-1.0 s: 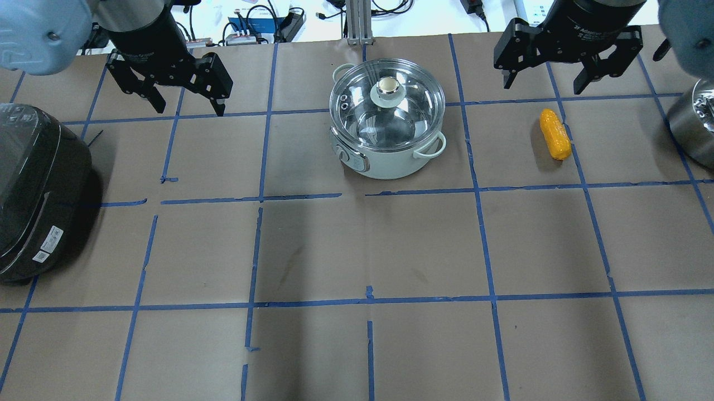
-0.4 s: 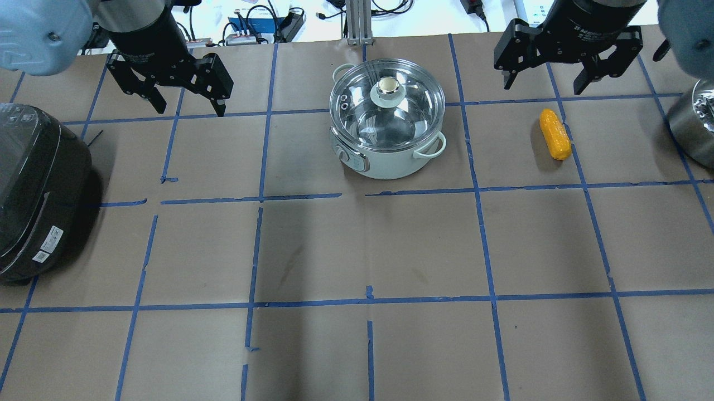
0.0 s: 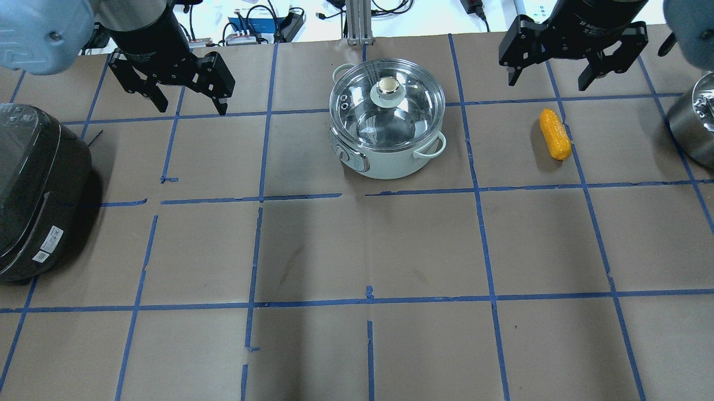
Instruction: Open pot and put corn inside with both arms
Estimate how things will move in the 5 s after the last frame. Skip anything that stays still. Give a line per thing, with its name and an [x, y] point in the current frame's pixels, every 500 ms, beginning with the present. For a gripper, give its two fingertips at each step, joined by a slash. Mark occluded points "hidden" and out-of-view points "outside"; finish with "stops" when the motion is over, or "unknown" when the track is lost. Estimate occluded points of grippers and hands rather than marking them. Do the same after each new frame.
glass pot lid: [387, 104] [387, 104] [387, 104] [387, 104] [387, 104] [389, 104] [379, 99] [350, 88] [301, 85] [242, 101] [221, 128]
yellow corn cob: [554, 134] [554, 134] [554, 134] [554, 134] [554, 134] [554, 134] [553, 125] [549, 103] [498, 90] [411, 96] [392, 115]
robot's left gripper: [169, 109]/[223, 111] [198, 79]/[251, 79] [307, 66]/[354, 62] [364, 72]/[408, 65] [370, 85]/[412, 79] [371, 87]/[410, 82] [378, 84]/[401, 81] [359, 71]/[383, 68] [289, 55]/[314, 53] [221, 84]/[243, 82] [202, 118]/[221, 118]
robot's right gripper: [514, 80]/[578, 85] [559, 68]/[619, 72] [552, 87]/[601, 88] [542, 116]/[583, 117] [541, 124]/[578, 123] [541, 132]/[577, 130] [542, 141]/[568, 140] [555, 124]/[572, 124] [482, 78]/[502, 76] [391, 103]/[409, 102] [379, 120]/[395, 119]

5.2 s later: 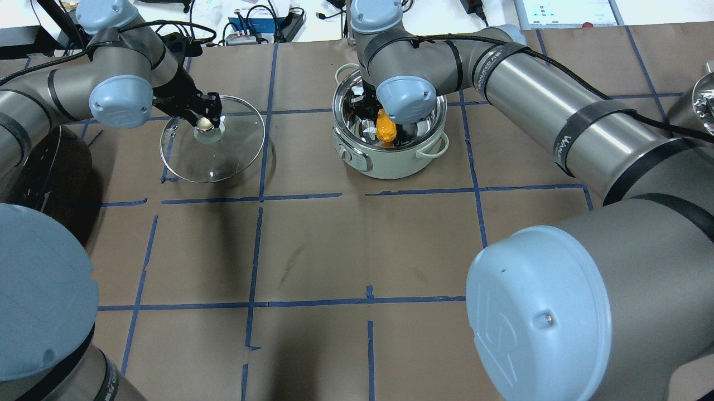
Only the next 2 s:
robot's left gripper: [198, 124]/[217, 124] [202, 124]/[220, 125] [190, 121]/[224, 122] [186, 112]/[230, 113] [187, 110]/[237, 116]
robot's right gripper: [378, 124]/[396, 122] [369, 118]/[408, 114] [402, 91]/[452, 88] [492, 115]/[552, 113] [484, 111]/[542, 112]

